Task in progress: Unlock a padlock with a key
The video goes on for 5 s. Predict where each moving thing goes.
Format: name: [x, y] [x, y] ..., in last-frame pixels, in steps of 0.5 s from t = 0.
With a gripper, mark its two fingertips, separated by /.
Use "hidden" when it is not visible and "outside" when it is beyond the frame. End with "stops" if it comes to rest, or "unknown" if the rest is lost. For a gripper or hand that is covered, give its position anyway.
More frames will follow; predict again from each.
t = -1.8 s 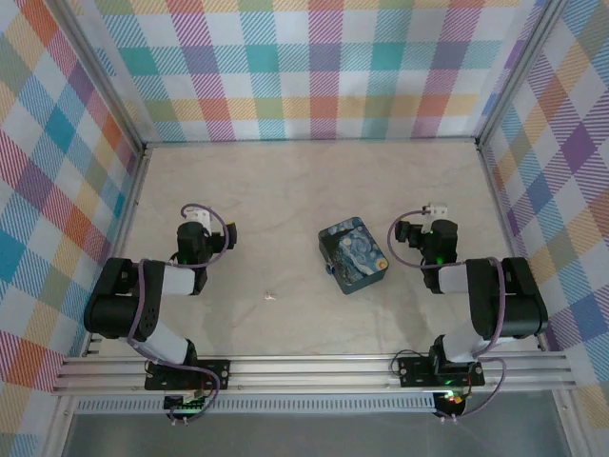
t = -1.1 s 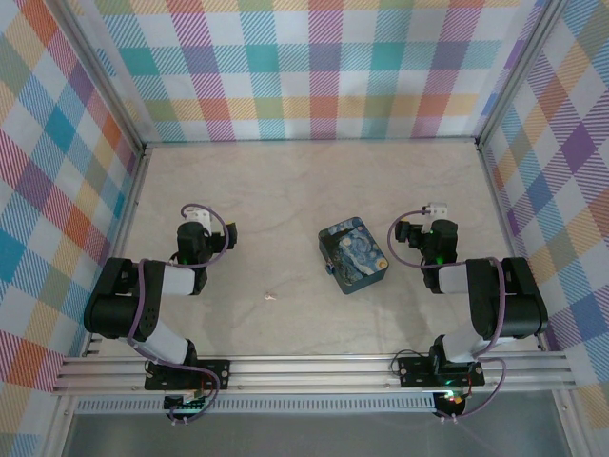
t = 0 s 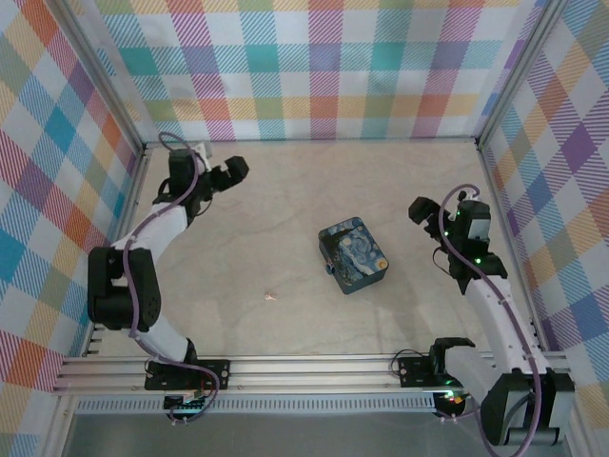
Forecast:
blue Starry Night tin box: [353, 255] [353, 255] [353, 255] [339, 246] [327, 236] [322, 228] stops
robot's left gripper: [218, 173]/[244, 163] [302, 205]/[322, 206] [328, 226]/[345, 229] [316, 236]/[331, 239] [294, 234]/[310, 235] [286, 226]/[308, 225] [286, 229]/[308, 226] [262, 237]/[286, 234] [252, 283]/[269, 282] [261, 289]/[271, 290] [262, 291]/[268, 292]
robot's right gripper: [421, 202]/[448, 220] [394, 254]/[413, 274] [371, 270]/[389, 288] [363, 248]/[378, 262] [344, 215]/[358, 225] [335, 207]/[355, 219] [343, 204]/[364, 214] [335, 232]/[354, 235] [336, 261]/[356, 263] [340, 263]/[359, 266] [341, 265]/[361, 269]

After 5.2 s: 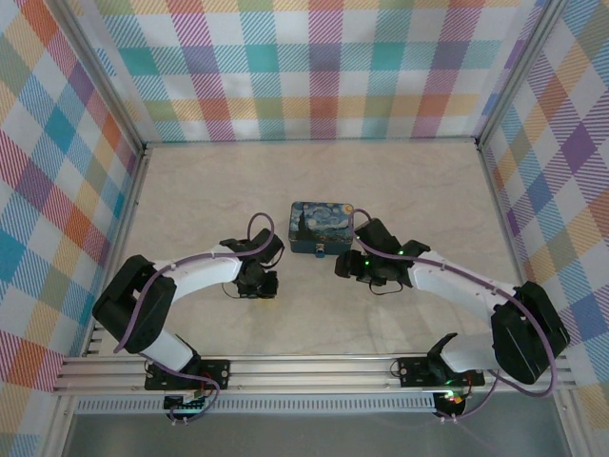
small metal keys on ring: [270, 296] [282, 285] [316, 250] hidden hidden hidden [326, 232] [327, 227] hidden hidden [319, 218]
robot's left gripper: [263, 291]/[267, 291] [273, 278]/[274, 278] [303, 244]/[303, 244] [313, 249]/[313, 249] [312, 249]/[313, 249] [300, 241]/[314, 248] [291, 231]/[312, 237] [303, 224]/[321, 218] [315, 228]/[328, 211] [322, 222]/[327, 199] [321, 213]/[323, 193]
robot's right gripper: [342, 267]/[361, 271] [343, 267]/[363, 272] [339, 253]/[350, 254] [325, 243]/[333, 242] [320, 248]/[324, 248] [326, 243]/[326, 243] [336, 230]/[337, 230] [336, 224]/[337, 224] [332, 212]/[332, 212] [322, 206]/[322, 206] [321, 216]/[322, 216]

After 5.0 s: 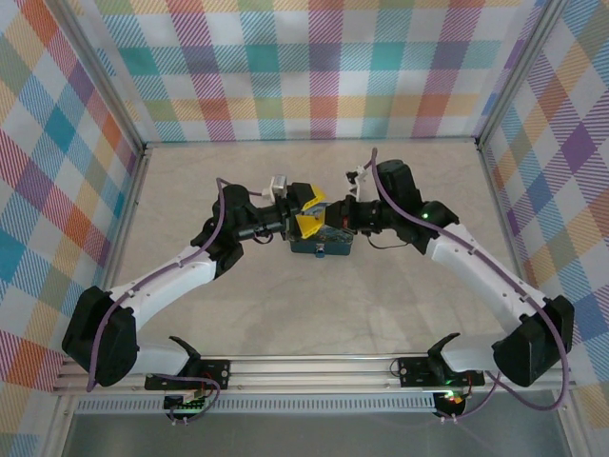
small metal keys on ring: [319, 218] [317, 222] [317, 223] [318, 226] [320, 224] [315, 221] [306, 222] [308, 224] [311, 226] [309, 223] [306, 221]
robot's left gripper: [321, 212]/[323, 193] [320, 213]/[322, 193] [320, 213]/[323, 199] [321, 213]/[322, 205] [318, 222]/[323, 200] [321, 219]/[322, 197] [318, 215]/[319, 201] [318, 211]/[318, 205] [318, 210]/[318, 210] [311, 215]/[311, 215] [305, 206]/[305, 206]
robot's right gripper: [321, 217]/[322, 217] [323, 221]/[324, 221] [323, 223]/[323, 223] [323, 226]/[323, 226] [325, 224]/[326, 224] [318, 215]/[318, 215] [315, 221]/[315, 222] [316, 225]/[316, 225] [319, 227]/[319, 227] [326, 235]/[337, 237] [328, 231]/[337, 231]

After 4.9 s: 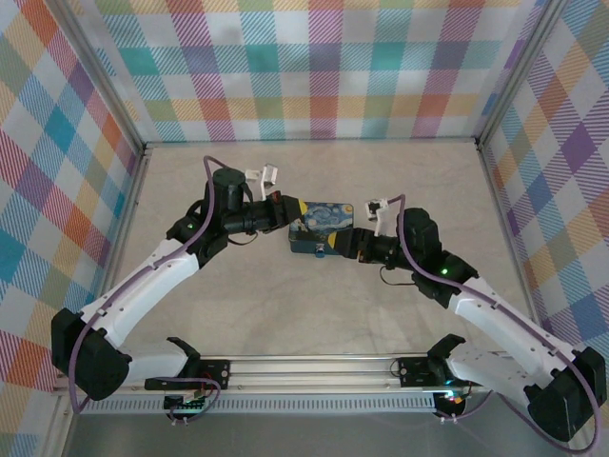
small metal keys on ring: [304, 218] [312, 231] [312, 232] [311, 232] [314, 231] [325, 229] [329, 217] [323, 205] [310, 201] [310, 202] [304, 207]
robot's left gripper: [304, 205]/[304, 205] [315, 211]/[315, 211] [318, 204]/[318, 204] [322, 204]/[323, 204] [312, 201]/[320, 201] [305, 201]/[316, 201] [300, 208]/[316, 203] [288, 204]/[304, 190] [298, 199]/[306, 190] [302, 194]/[303, 194] [297, 197]/[297, 197]
robot's right gripper: [331, 235]/[341, 236] [317, 220]/[323, 218] [313, 222]/[316, 219] [313, 221]/[314, 220] [318, 223]/[318, 223] [330, 226]/[330, 226] [337, 217]/[337, 216] [330, 205]/[331, 205] [312, 205]/[312, 205] [312, 205]/[313, 205] [316, 217]/[336, 201]

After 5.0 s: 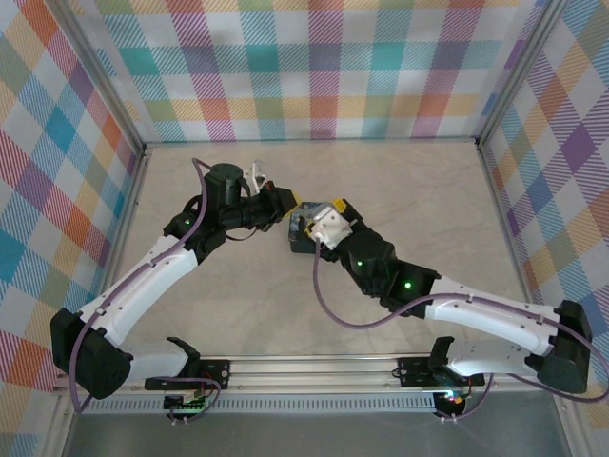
small metal keys on ring: [304, 207] [303, 210] [302, 213] [304, 216] [306, 219] [310, 222] [316, 226] [323, 229] [327, 230] hidden hidden
robot's left gripper: [297, 198]/[297, 197] [289, 203]/[289, 203] [294, 201]/[294, 201] [306, 203]/[306, 203] [311, 203]/[311, 203] [311, 202]/[311, 202] [311, 202]/[311, 202] [298, 202]/[313, 199] [281, 205]/[297, 200] [271, 213]/[295, 205] [272, 211]/[298, 201]
robot's right gripper: [317, 217]/[337, 201] [329, 216]/[363, 204] [329, 213]/[339, 216] [320, 212]/[323, 214] [313, 213]/[315, 215] [313, 214]/[313, 214] [314, 214]/[314, 214] [319, 218]/[319, 217] [336, 227]/[336, 226] [367, 211]/[368, 211] [384, 214]/[385, 214]

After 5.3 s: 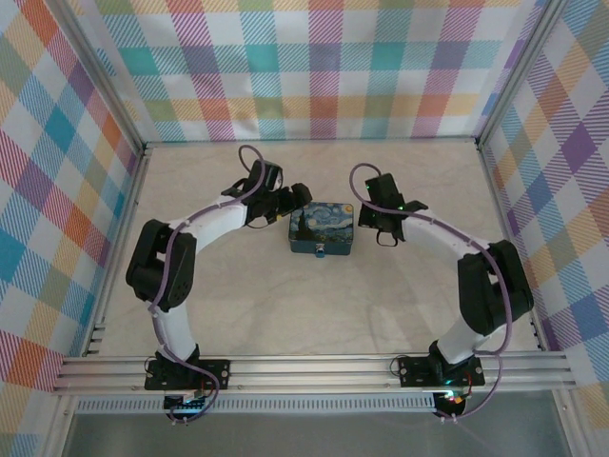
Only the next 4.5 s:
robot's left gripper: [283, 206]/[306, 197] [289, 207]/[309, 199] [281, 210]/[307, 199] [267, 225]/[293, 216] [283, 247]/[309, 250] [303, 248]/[328, 258] [306, 247]/[333, 259] [317, 250]/[336, 262] stops
robot's right gripper: [375, 212]/[375, 212] [361, 223]/[361, 223] [359, 231]/[359, 231] [369, 197]/[369, 197] [358, 199]/[358, 199] [355, 198]/[355, 198] stops

